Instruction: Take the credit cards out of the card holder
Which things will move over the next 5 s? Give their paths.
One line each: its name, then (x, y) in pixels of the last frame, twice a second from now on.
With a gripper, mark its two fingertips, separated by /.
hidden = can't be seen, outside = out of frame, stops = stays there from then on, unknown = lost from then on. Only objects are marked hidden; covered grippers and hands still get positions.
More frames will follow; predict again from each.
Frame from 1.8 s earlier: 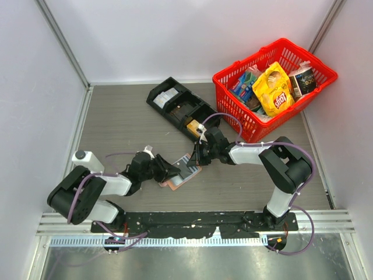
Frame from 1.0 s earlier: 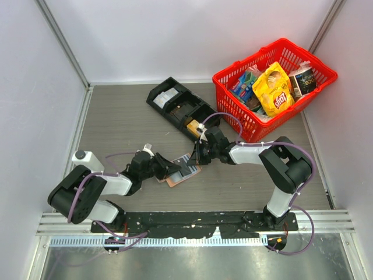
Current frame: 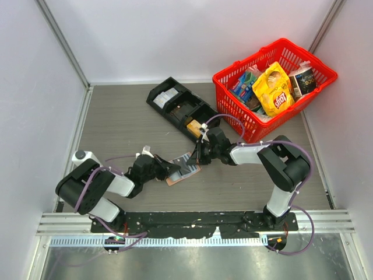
black credit card: (182, 166) (180, 167) (176, 169) (167, 165) (167, 146) (175, 122) (180, 107) (183, 106) (183, 106) (183, 108) (184, 110)
robot's left gripper: (179, 167)/(179, 167) (177, 167)/(177, 167) (174, 170)/(174, 170) (164, 168)/(164, 168) (157, 155)/(157, 155) (172, 124)/(172, 124) (178, 105)/(178, 105) (177, 103)/(177, 103) (182, 105)/(182, 105) (182, 106)/(182, 106) (178, 112)/(179, 107)
robot's right gripper: (188, 164)/(188, 164) (187, 163)/(187, 163) (187, 163)/(187, 163) (191, 162)/(192, 162) (204, 133)/(216, 132) (260, 119)/(281, 125) (278, 135)/(300, 143) (279, 136)/(300, 143) stops

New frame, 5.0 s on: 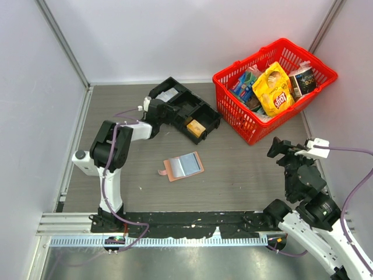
robot's left gripper: (177, 114)/(179, 108) (168, 116)/(173, 108) (176, 148)/(183, 146) (174, 168)/(178, 167) (172, 175)/(174, 174) stops
robot's right gripper: (275, 137)/(296, 143) (251, 126)/(273, 127) (212, 145)/(229, 143) (195, 161)/(207, 159) (190, 166)/(200, 164) (189, 166)/(200, 164) (190, 164)/(198, 162) (189, 164)/(196, 163) (190, 166)/(196, 164) (186, 168)/(193, 166) (182, 168)/(190, 166)

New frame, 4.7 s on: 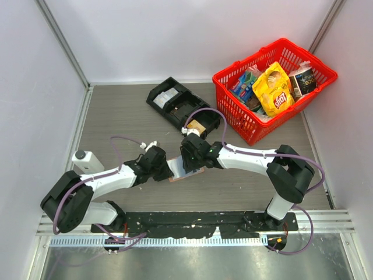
robot's left gripper: (172, 175)/(173, 175) (169, 176)/(171, 175) (166, 170)/(167, 169) (163, 167)/(165, 166) (177, 168)/(179, 167) (179, 168)/(182, 165) (181, 167)/(183, 166) (181, 164)/(182, 163) (182, 167)/(183, 165) (180, 164)/(181, 163) (180, 161)/(181, 159)
robot's right gripper: (184, 167)/(190, 165) (180, 169)/(191, 166) (176, 170)/(190, 165) (177, 162)/(189, 158) (190, 159)/(194, 159) stops

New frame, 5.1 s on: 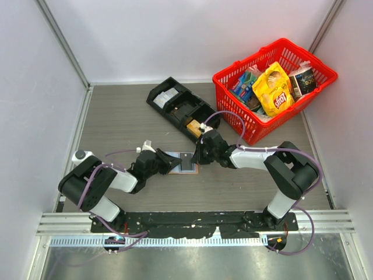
tan card holder with clear sleeves: (181, 163) (180, 164) (180, 164) (180, 165) (181, 166) (182, 167) (182, 168) (181, 171) stops
robot's left gripper: (180, 161)/(181, 159) (180, 163)/(182, 160) (180, 164)/(183, 159) (180, 164)/(183, 160) (181, 163)/(183, 162) (182, 165)/(183, 164) (182, 167)/(182, 167) (176, 172)/(176, 172) (177, 168)/(181, 164) (177, 171)/(181, 166) (180, 170)/(183, 166)

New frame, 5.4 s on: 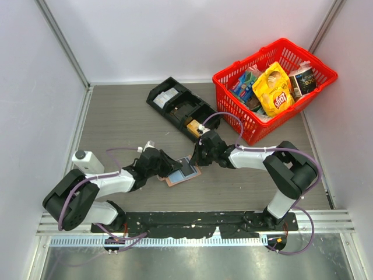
robot's left gripper: (179, 167)/(181, 165) (178, 170)/(179, 168) (178, 170)/(179, 168) (178, 167)/(179, 166) (177, 165)/(178, 165) (174, 169)/(174, 169) (168, 173)/(170, 170) (172, 171)/(174, 169) (173, 173)/(174, 171) (175, 172)/(176, 171) (178, 171)/(179, 171)

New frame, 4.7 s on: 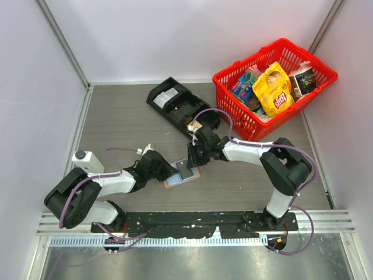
robot's left gripper: (177, 172)/(177, 171) (178, 171)/(179, 171) (170, 172)/(173, 169) (172, 171)/(176, 167) (174, 173)/(178, 169) (175, 173)/(179, 169) (174, 168)/(178, 163) (171, 173)/(176, 169) stops

